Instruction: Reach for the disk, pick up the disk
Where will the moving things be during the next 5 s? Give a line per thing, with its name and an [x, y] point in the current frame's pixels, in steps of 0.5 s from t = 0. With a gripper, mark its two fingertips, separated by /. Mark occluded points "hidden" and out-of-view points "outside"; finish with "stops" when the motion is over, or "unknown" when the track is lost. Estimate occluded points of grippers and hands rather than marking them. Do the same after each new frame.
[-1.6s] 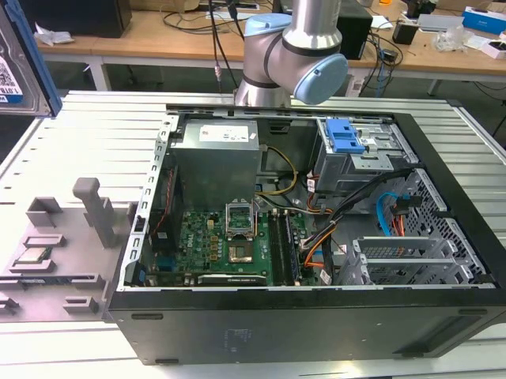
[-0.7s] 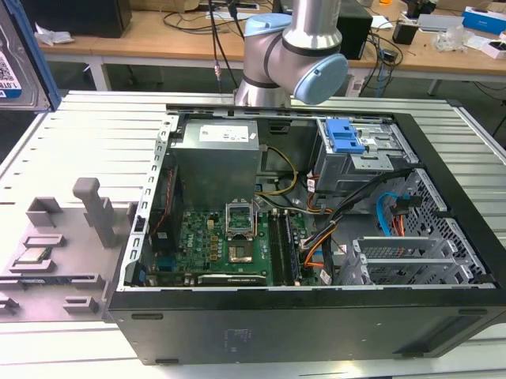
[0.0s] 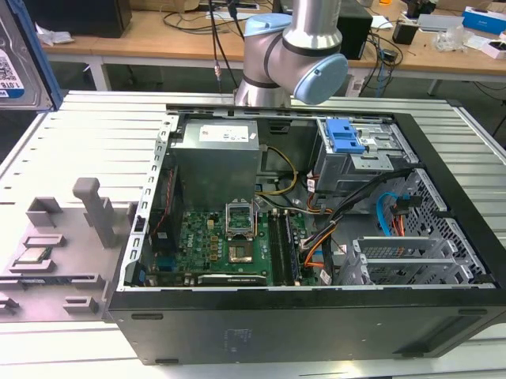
hard disk in blue caddy: [6, 54] [14, 53] [27, 52] [65, 51] [94, 51] [114, 51] [132, 51] [146, 51] [160, 51] [177, 51] [196, 51]
black two-finger gripper: outside outside outside outside [58, 26]/[66, 16] [81, 27]/[88, 16] [102, 27]/[108, 17] [119, 28]/[124, 17] [135, 28]/[139, 18] [154, 29]/[158, 18] [175, 29]/[178, 19]

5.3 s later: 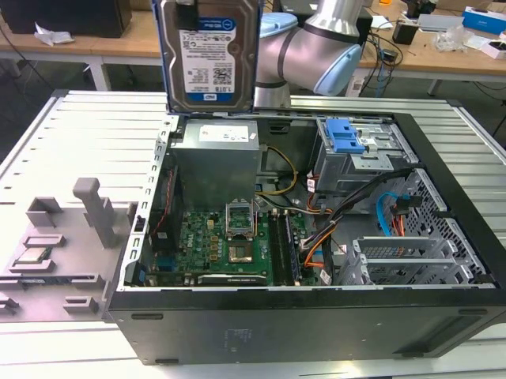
hard disk in blue caddy: [208, 51] [226, 51] [239, 51] [252, 51] [257, 53] [263, 54] [264, 56] [266, 59] [269, 61] [271, 63] [272, 67]
black two-finger gripper: [188, 29]/[191, 19] [207, 30]/[208, 19] [221, 31]/[222, 20] [235, 32]/[235, 21] [240, 33]/[240, 22] [245, 35]/[245, 24] [247, 38]/[247, 26] [250, 41]/[250, 29] [252, 44]/[252, 32] [255, 47]/[255, 35] [256, 51]/[256, 39]

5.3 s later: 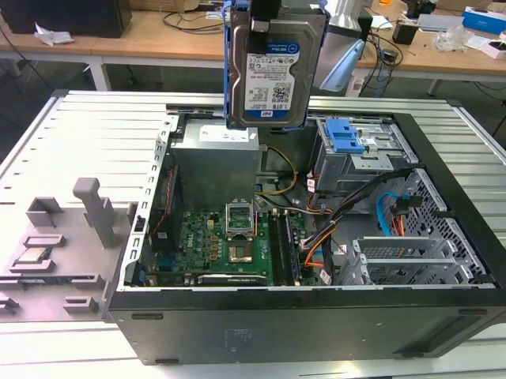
hard disk in blue caddy: [273, 69] [273, 71] [274, 74] [274, 75] [274, 76] [274, 78] [275, 81] [276, 84] [277, 87] [277, 90] [278, 93]
black two-finger gripper: [257, 54]/[256, 41] [257, 57]/[256, 44] [257, 60]/[256, 47] [257, 60]/[256, 48] [257, 62]/[256, 49] [258, 65]/[257, 52] [258, 68]/[257, 55] [258, 72]/[257, 58] [259, 75]/[258, 62] [259, 78]/[258, 64] [260, 82]/[259, 67]

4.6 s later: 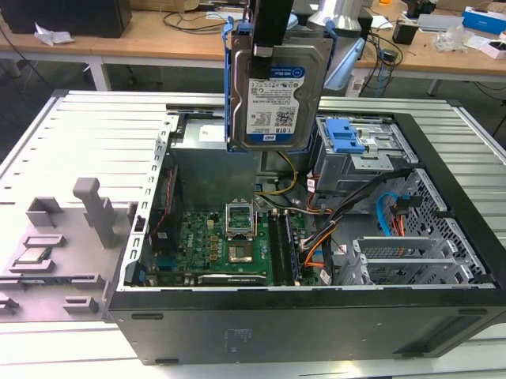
hard disk in blue caddy: [277, 90] [278, 94] [279, 98] [280, 103] [281, 108] [282, 112] [283, 118] [284, 124] [285, 129] [286, 135] [287, 140]
black two-finger gripper: [259, 78]/[259, 64] [260, 83]/[259, 68] [260, 87]/[259, 73] [261, 92]/[260, 77] [262, 98]/[261, 83] [262, 103]/[261, 87] [263, 109]/[263, 92] [264, 115]/[263, 98] [264, 122]/[264, 104] [265, 128]/[264, 110] [266, 134]/[265, 115]

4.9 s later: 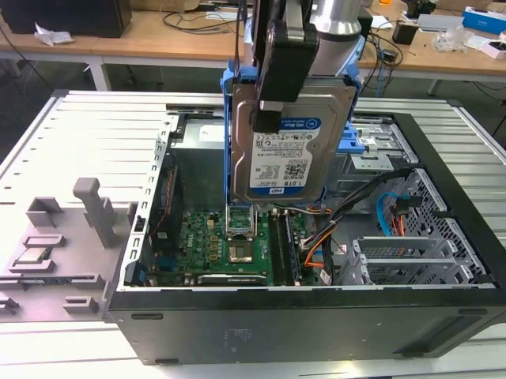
hard disk in blue caddy: [287, 139] [288, 144] [289, 149] [290, 155] [292, 161] [293, 169] [295, 178] [296, 183] [297, 188] [299, 192] [307, 193]
black two-finger gripper: [266, 133]/[265, 114] [267, 138]/[266, 119] [268, 144]/[267, 125] [268, 151]/[267, 131] [269, 157]/[268, 137] [270, 166]/[269, 145] [272, 175]/[270, 154] [272, 182]/[271, 159] [273, 186]/[272, 163] [274, 191]/[273, 167] [283, 192]/[281, 168]

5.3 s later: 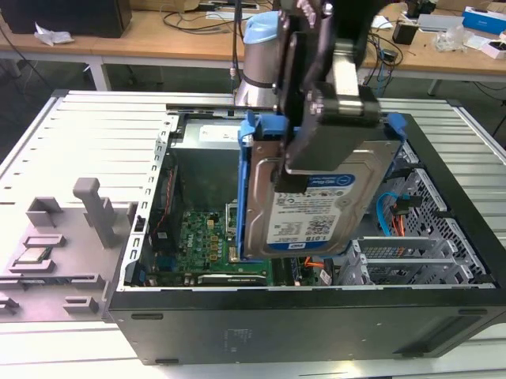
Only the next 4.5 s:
hard disk in blue caddy: [313, 193] [333, 193] [354, 193] [376, 193] [390, 193] [411, 193] [436, 193] [448, 194] [460, 195] [470, 196]
black two-finger gripper: [290, 192]/[288, 168] [313, 192]/[309, 168] [337, 192]/[332, 168] [363, 192]/[357, 168] [378, 192]/[371, 168] [402, 192]/[394, 168] [432, 192]/[422, 168] [445, 193]/[435, 169] [458, 194]/[447, 170] [470, 195]/[459, 171]

